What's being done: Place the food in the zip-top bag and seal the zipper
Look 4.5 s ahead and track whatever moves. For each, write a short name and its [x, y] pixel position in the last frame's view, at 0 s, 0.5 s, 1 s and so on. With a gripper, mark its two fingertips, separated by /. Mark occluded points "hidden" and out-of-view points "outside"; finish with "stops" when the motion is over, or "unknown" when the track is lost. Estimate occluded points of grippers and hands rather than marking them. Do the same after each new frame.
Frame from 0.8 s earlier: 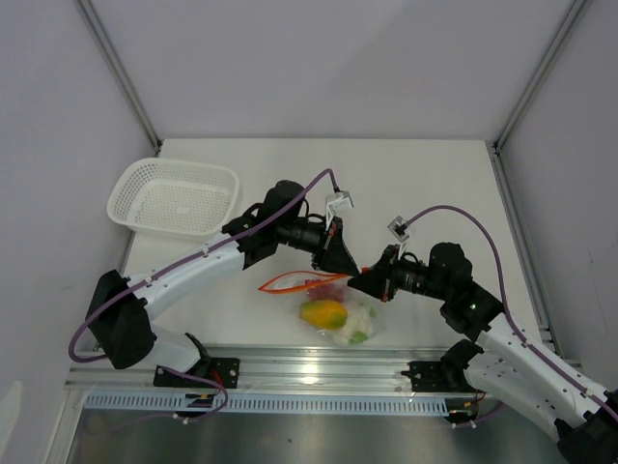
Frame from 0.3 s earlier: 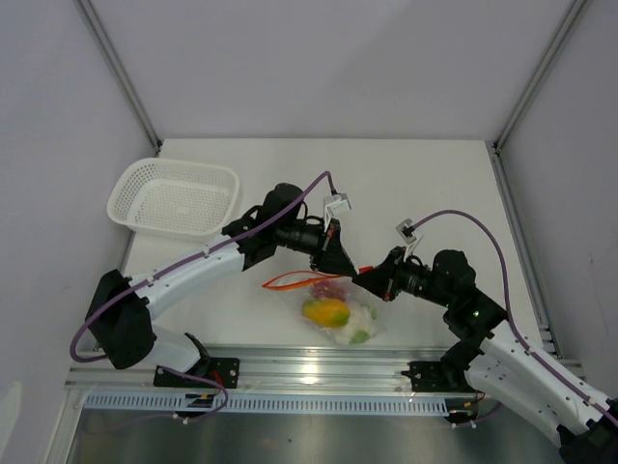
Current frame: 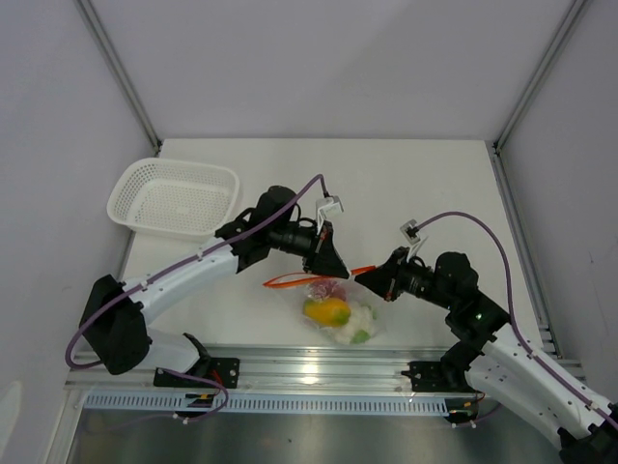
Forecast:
clear zip-top bag of food with orange zipper: [330, 305] [335, 303] [345, 299] [356, 295] [358, 295] [360, 286] [367, 252] [368, 238] [369, 232] [369, 232]
robot's left gripper: [348, 274]/[348, 274] [333, 278]/[333, 278] [319, 286]/[319, 286] [312, 290]/[312, 290] [305, 293]/[305, 293] [292, 266]/[312, 284] [279, 256]/[301, 275] [275, 270]/[295, 289] [276, 276]/[296, 293] [277, 282]/[300, 293]
robot's right gripper: [356, 276]/[356, 276] [362, 271]/[362, 271] [374, 262]/[374, 262] [387, 256]/[387, 256] [388, 257]/[388, 257] [389, 254]/[389, 254] [392, 211]/[392, 211] [397, 205]/[397, 205] [390, 191]/[412, 207] [394, 218]/[424, 230]

